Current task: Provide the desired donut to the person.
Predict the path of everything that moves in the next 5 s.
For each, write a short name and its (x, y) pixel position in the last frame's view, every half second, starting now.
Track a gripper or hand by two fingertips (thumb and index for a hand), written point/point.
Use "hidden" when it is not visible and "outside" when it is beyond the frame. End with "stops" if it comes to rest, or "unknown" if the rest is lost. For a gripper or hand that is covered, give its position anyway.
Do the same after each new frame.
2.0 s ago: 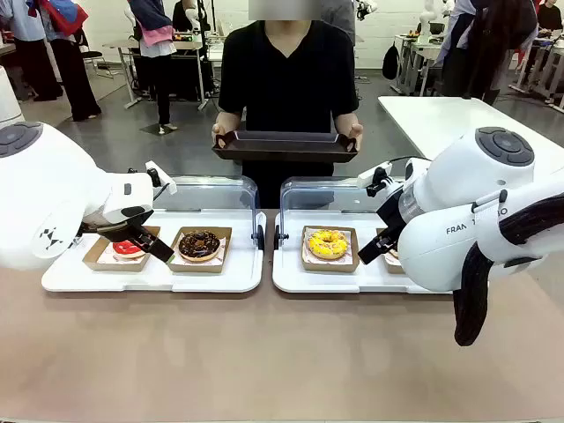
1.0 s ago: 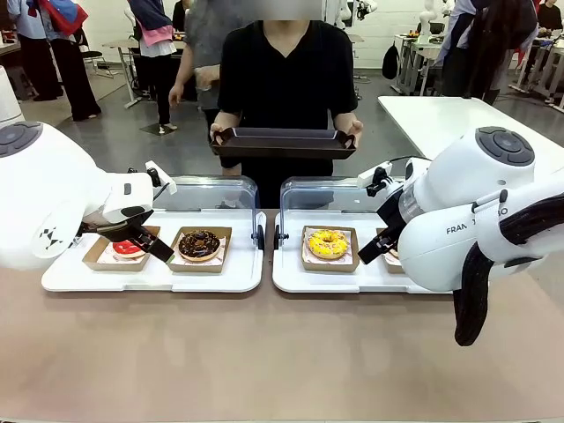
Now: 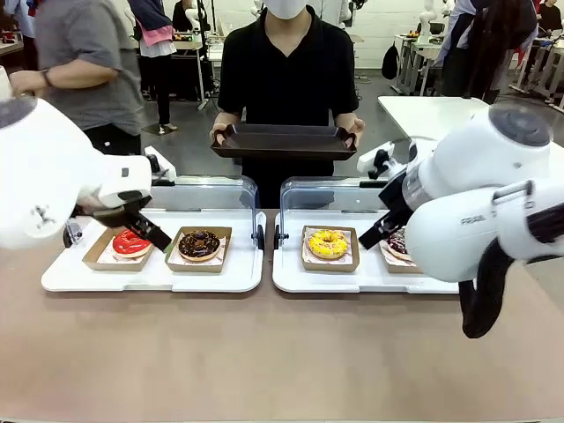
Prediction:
hand on the right: (350, 132)/(350, 145) (350, 133)/(349, 146) (349, 133)/(349, 147) (349, 134)/(348, 148) (349, 134)/(348, 149) (349, 134)/(348, 149) (348, 133)/(348, 148) (348, 131)/(346, 146) (347, 130)/(345, 144) (349, 128)/(351, 143) (347, 81)/(347, 93)
robot's left gripper: (169, 253)/(141, 233) (143, 215)/(117, 191) (129, 197)/(101, 173) (131, 197)/(103, 174) (97, 151)/(97, 145) (37, 134)/(67, 139) (19, 142)/(51, 135) outside/(19, 129) outside/(2, 131) stops
robot's right gripper: (392, 227)/(362, 248) (431, 184)/(397, 212) (447, 155)/(410, 186) (443, 156)/(409, 185) (443, 135)/(436, 144) (479, 127)/(488, 131) (525, 138)/(547, 145) (557, 139)/outside (558, 138)/outside (562, 139)/outside (562, 140)/outside

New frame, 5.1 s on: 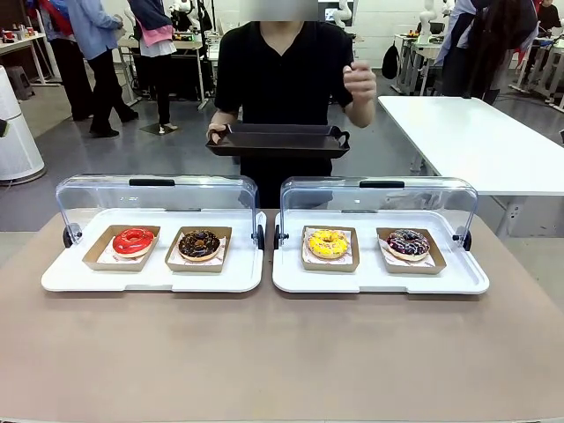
dark serving tray with handles: (278, 141) (273, 140) (270, 139) (265, 141) (260, 143) (263, 145) (268, 146) stops
hand on the left: (216, 140)/(211, 141) (212, 138)/(209, 139) (210, 138)/(206, 139) (205, 140)/(201, 141) (199, 143)/(195, 143) (203, 144)/(198, 144) (208, 144)/(204, 144) stops
hand on the right: (346, 70)/(345, 80) (321, 91)/(324, 104) (321, 130)/(324, 158) (319, 139)/(322, 171) (318, 141)/(320, 173) (321, 142)/(324, 174) (326, 142)/(329, 174) (329, 143)/(331, 173) stops
robot's right gripper: (562, 140)/outside (562, 140)/outside (562, 140)/outside (562, 140)/outside (528, 155)/(554, 168) (403, 203)/(421, 223) (377, 232)/(396, 260) (375, 234)/(395, 262) (376, 234)/(395, 262) (361, 236)/(369, 268) (353, 248)/(358, 279)

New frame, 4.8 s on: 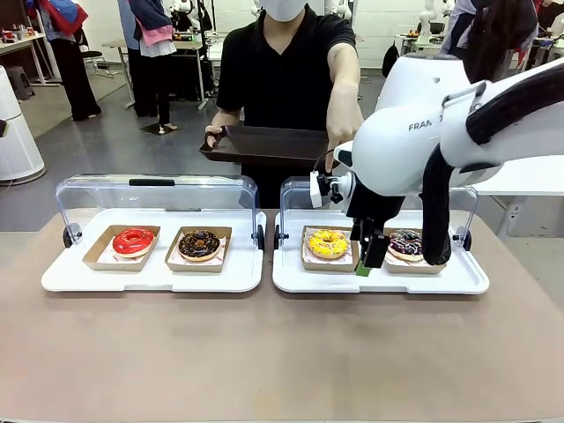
hand on the right: (330, 141)/(329, 172) (331, 141)/(330, 172) (332, 141)/(331, 172) (332, 141)/(331, 172) (332, 141)/(331, 172) (332, 141)/(331, 172) (332, 141)/(331, 171) (331, 141)/(330, 171) (331, 140)/(330, 170) (331, 137)/(329, 165) (329, 131)/(326, 154)
robot's right gripper: (354, 243)/(359, 275) (353, 247)/(357, 279) (353, 246)/(357, 277) (351, 250)/(353, 280) (351, 250)/(352, 278) (351, 251)/(350, 277) (350, 253)/(348, 279) (346, 261)/(345, 278) (346, 264)/(345, 277) (346, 271)/(346, 272) (340, 272)/(340, 272)

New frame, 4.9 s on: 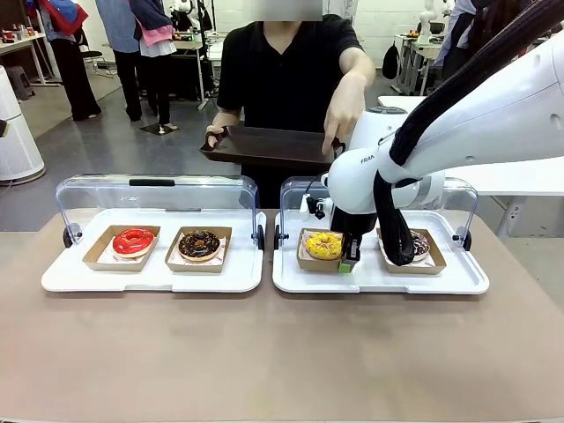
yellow donut in a paper box: (325, 249) (321, 223) (317, 197) (314, 176) (314, 176) (314, 176) (313, 176) (311, 169) (305, 133) (305, 119) (313, 125)
hand on the left: (212, 144)/(209, 143) (214, 142)/(210, 142) (215, 141)/(211, 140) (214, 140)/(209, 141) (205, 138)/(199, 148) (196, 137)/(189, 156) (192, 137)/(187, 156) (189, 137)/(184, 157) stops
hand on the right: (328, 130)/(324, 154) (335, 133)/(333, 153) (342, 135)/(342, 152) (347, 137)/(349, 152) (349, 139)/(350, 156) stops
robot's right gripper: (342, 272)/(342, 272) (348, 264)/(348, 264) (346, 218)/(346, 218) (343, 191)/(343, 192) (340, 188)/(340, 189) (340, 188)/(340, 189) (340, 188)/(340, 189) (340, 188)/(340, 189) (330, 148)/(330, 148) (327, 128)/(327, 128) (332, 132)/(332, 132)

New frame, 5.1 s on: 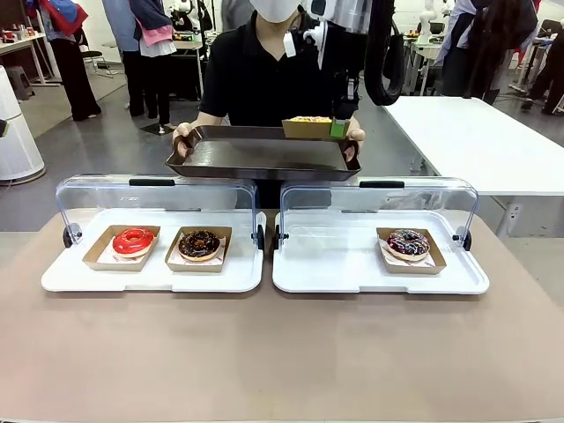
yellow donut in a paper box: (315, 127) (312, 138) (311, 150) (311, 154) (308, 153) (307, 151) (310, 146) (318, 138) (323, 134) (321, 141) (321, 141)
dark serving tray with handles: (264, 153) (263, 153) (263, 153) (262, 153) (259, 153) (258, 151) (262, 147) (274, 139) (284, 136) (284, 142) (284, 142)
hand on the left: (187, 135)/(182, 154) (186, 135)/(182, 154) (186, 135)/(182, 154) (185, 135)/(181, 155) (182, 135)/(178, 154) (182, 134)/(177, 153) (187, 130)/(183, 149) (202, 124)/(199, 141) (218, 125)/(215, 139) (221, 130)/(218, 144) (220, 130)/(217, 145)
hand on the right: (349, 136)/(349, 158) (349, 136)/(348, 158) (349, 136)/(348, 158) (348, 136)/(347, 158) (345, 135)/(344, 155) (342, 134)/(343, 153) (344, 130)/(345, 149) (347, 123)/(351, 139) (346, 118)/(354, 134) (346, 125)/(350, 141) (345, 125)/(349, 141)
robot's right gripper: (334, 135)/(334, 135) (333, 150)/(333, 150) (330, 153)/(331, 159) (329, 150)/(332, 161) (329, 144)/(334, 160) (333, 142)/(339, 159) (396, 163)/(407, 186) (421, 197)/(431, 225) (420, 197)/(430, 225) (419, 197)/(429, 224) (453, 165)/(474, 187)

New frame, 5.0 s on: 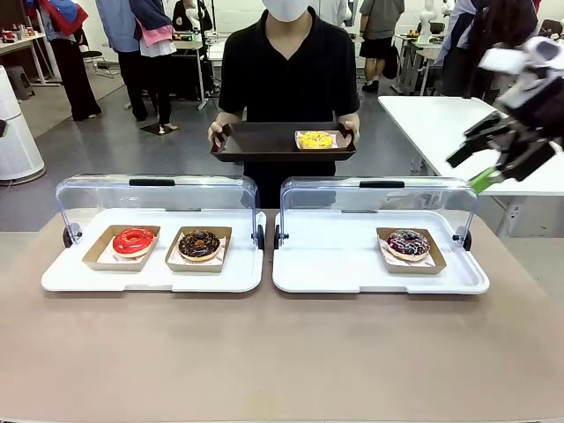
hand on the left: (220, 130)/(217, 145) (221, 130)/(219, 143) (222, 130)/(219, 143) (222, 126)/(219, 142) (201, 128)/(190, 121) (198, 108)/(189, 114) (201, 126)/(193, 154) (203, 138)/(197, 170) (202, 139)/(199, 171) stops
hand on the right: (345, 125)/(349, 141) (345, 123)/(351, 139) (345, 123)/(351, 139) (347, 124)/(352, 139) (347, 122)/(352, 137) (345, 122)/(350, 137) (344, 122)/(349, 136) (341, 121)/(346, 134) (335, 121)/(341, 135) stops
robot's left gripper: outside/(5, 133) outside/(5, 133) outside/(5, 133) outside/(5, 133) outside/(5, 133) outside/(5, 133) outside/(5, 133) outside/(5, 133) outside/(11, 132) (45, 214)/(80, 183) (92, 264)/(122, 230)
robot's right gripper: (453, 165)/(474, 187) (543, 157)/outside outside outside stops

